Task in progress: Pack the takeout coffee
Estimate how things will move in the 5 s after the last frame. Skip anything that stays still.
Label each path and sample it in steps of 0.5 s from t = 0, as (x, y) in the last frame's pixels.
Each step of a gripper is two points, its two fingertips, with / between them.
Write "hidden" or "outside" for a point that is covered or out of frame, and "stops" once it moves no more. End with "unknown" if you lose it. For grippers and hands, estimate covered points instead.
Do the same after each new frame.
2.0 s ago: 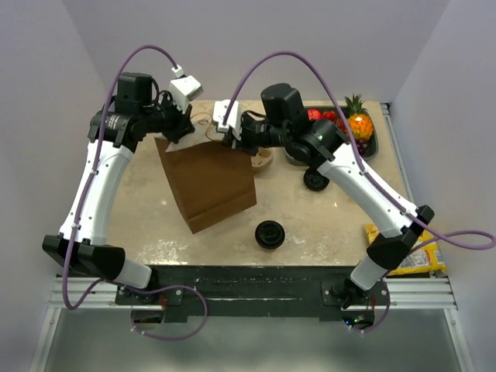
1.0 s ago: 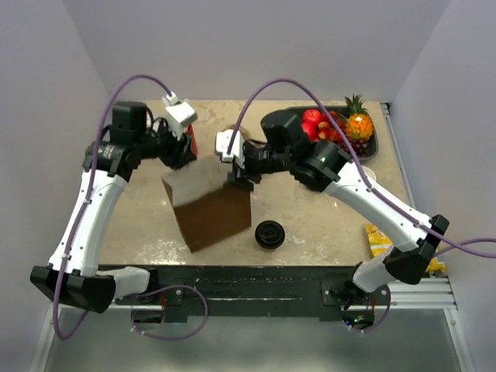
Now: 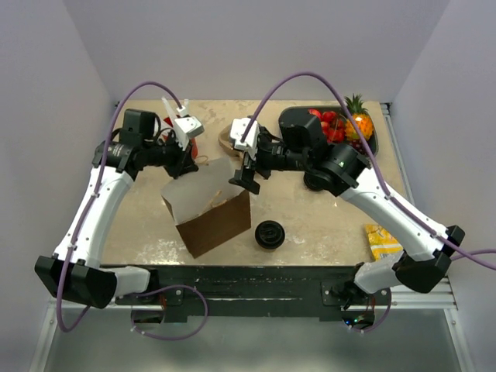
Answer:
brown paper bag: (208, 207) (205, 183) (205, 201) (212, 226) (208, 213) (205, 210) (205, 210) (205, 210) (205, 210) (205, 202) (206, 192)
coffee cup with black lid: (270, 235) (270, 235) (270, 235) (271, 236) (271, 236) (271, 236) (271, 236) (271, 237) (272, 238) (262, 209) (251, 175)
robot's left gripper: (198, 167)/(198, 167) (203, 165)/(203, 165) (207, 191)/(207, 191) (214, 184)/(214, 184) (207, 179)/(207, 179) (202, 173)/(202, 173) (200, 171)/(200, 171) (200, 171)/(200, 171) (199, 171)/(199, 171) (199, 170)/(199, 170) (198, 159)/(198, 159)
robot's right gripper: (230, 179)/(237, 144) (241, 153)/(258, 125) (247, 160)/(264, 133) (271, 209)/(272, 178) (286, 234)/(277, 206) (281, 241)/(267, 217) (278, 246)/(263, 224) (278, 247)/(263, 226) (278, 248)/(264, 229) (277, 246)/(265, 228) (270, 180)/(269, 153)

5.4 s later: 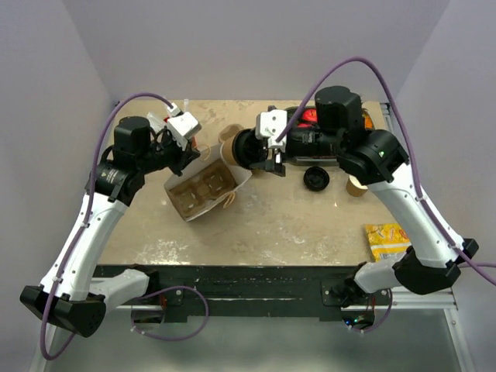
brown paper bag: (206, 185) (202, 192) (202, 193) (205, 199) (206, 200) (206, 199) (204, 198) (200, 197) (197, 193) stops
coffee cup with black lid: (242, 150) (226, 166) (219, 175) (234, 192) hidden hidden hidden hidden hidden hidden hidden
cardboard cup carrier: (202, 191) (204, 200) (203, 203) (208, 194) (205, 195) (204, 198) (203, 199) hidden hidden hidden hidden
robot's left gripper: (200, 153)/(200, 153) (202, 154)/(202, 154) (204, 158)/(204, 158) (210, 160)/(210, 160) (216, 173)/(216, 173) (218, 177)/(218, 177) (222, 181)/(222, 181) (218, 179)/(218, 179) (214, 177)/(214, 177) stops
robot's right gripper: (249, 163)/(250, 133) (232, 186)/(230, 158) (228, 184)/(224, 155) (236, 220)/(228, 195) (228, 218)/(219, 195) (223, 211)/(214, 189) (231, 206)/(216, 189) (227, 209)/(210, 195) (213, 200)/(199, 185) (212, 201)/(199, 187) (209, 201)/(198, 186)

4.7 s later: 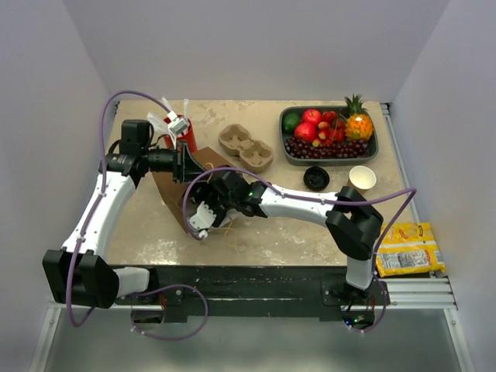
brown paper bag: (195, 191) (196, 195) (194, 197) (192, 202) (191, 196) (190, 196) (188, 195) (186, 195) (183, 197) stops
robot's left gripper: (213, 177)/(213, 177) (210, 177)/(210, 177) (207, 181)/(207, 181) (199, 164)/(201, 170) (157, 143)/(166, 149) (139, 164)/(150, 165) (149, 177)/(158, 176) (156, 177)/(163, 175) (160, 178)/(165, 178) stops
robot's right gripper: (210, 201)/(197, 186) (207, 199)/(196, 182) (194, 211)/(184, 191) (188, 220)/(178, 201) (181, 214)/(173, 194) (180, 213)/(172, 192) (175, 211)/(170, 190) (171, 210)/(167, 189) (166, 209)/(163, 188) (176, 205)/(172, 185) (173, 205)/(170, 185)

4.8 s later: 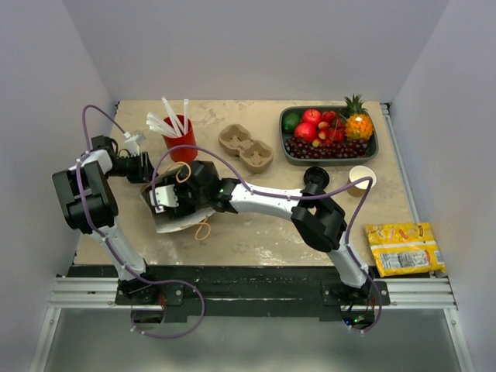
brown paper bag: (182, 198) (181, 198) (190, 187) (195, 191) (196, 192) (193, 197) (193, 198) (195, 191) (191, 179) stops
coffee cup with black lid: hidden hidden hidden hidden hidden hidden hidden hidden (254, 154) hidden (277, 228)
robot's left gripper: (157, 181)/(163, 180) (157, 181)/(163, 180) (161, 182)/(166, 181) (164, 187)/(169, 186) (166, 190)/(170, 189) (167, 191)/(170, 190) (168, 192)/(171, 190) (166, 182)/(169, 182) (148, 159)/(153, 161) (141, 147)/(148, 150) (141, 150)/(149, 155)
robot's right gripper: (175, 205)/(171, 185) (173, 206)/(170, 185) (185, 197)/(181, 176) (200, 198)/(191, 179) (198, 201)/(188, 181) (193, 206)/(187, 185) (193, 211)/(188, 191) (204, 191)/(199, 168) (235, 171)/(226, 145) (310, 203)/(295, 181) (292, 224)/(279, 204)

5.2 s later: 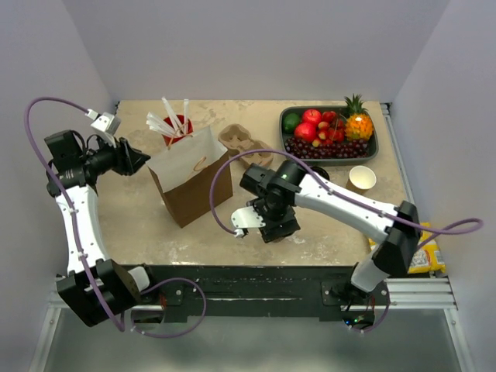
coffee cup with black lid: (277, 228) (273, 232) (267, 234) (264, 234) (263, 234) (264, 234) (263, 234) (259, 227) (247, 193) (231, 147) (218, 139)
robot's left gripper: (141, 152)/(149, 156) (139, 151)/(148, 155) (139, 151)/(148, 154) (139, 152)/(148, 155) (140, 154)/(148, 156) (140, 154)/(148, 157) (140, 154)/(149, 157) (141, 154)/(150, 156) (148, 136)/(157, 143) (173, 144)/(174, 145) (171, 145)/(176, 150)
robot's right gripper: (287, 231)/(277, 211) (279, 237)/(272, 218) (269, 239)/(264, 216) (261, 231)/(258, 203) (269, 242)/(257, 216) (272, 246)/(258, 223) (271, 243)/(258, 224) (268, 240)/(257, 222) (256, 203)/(250, 178) (239, 155)/(240, 126) (222, 148)/(226, 122)

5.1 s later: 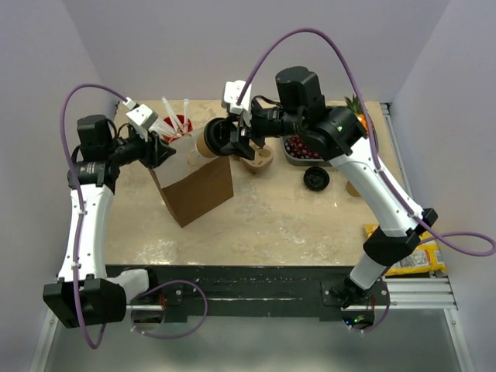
brown paper bag: (191, 177) (193, 175) (198, 179) (203, 189) (207, 200) (210, 208) (212, 212) stops
coffee cup with black lid: (215, 138) (209, 126) (212, 144) (219, 173) (216, 185) (217, 194) hidden hidden hidden hidden hidden
robot's left gripper: (169, 144)/(176, 150) (174, 147)/(175, 147) (179, 148)/(179, 148) (186, 161)/(186, 161) (190, 172)/(190, 172) (192, 181)/(192, 181) (194, 184)/(194, 184) stops
robot's right gripper: (222, 148)/(226, 121) (215, 135)/(221, 109) (218, 153)/(222, 127) (226, 184)/(227, 159) (216, 200)/(214, 174) (223, 210)/(219, 187) (225, 213)/(220, 191) (226, 218)/(222, 196) (226, 225)/(222, 204) (227, 224)/(222, 203) (228, 226)/(221, 197)

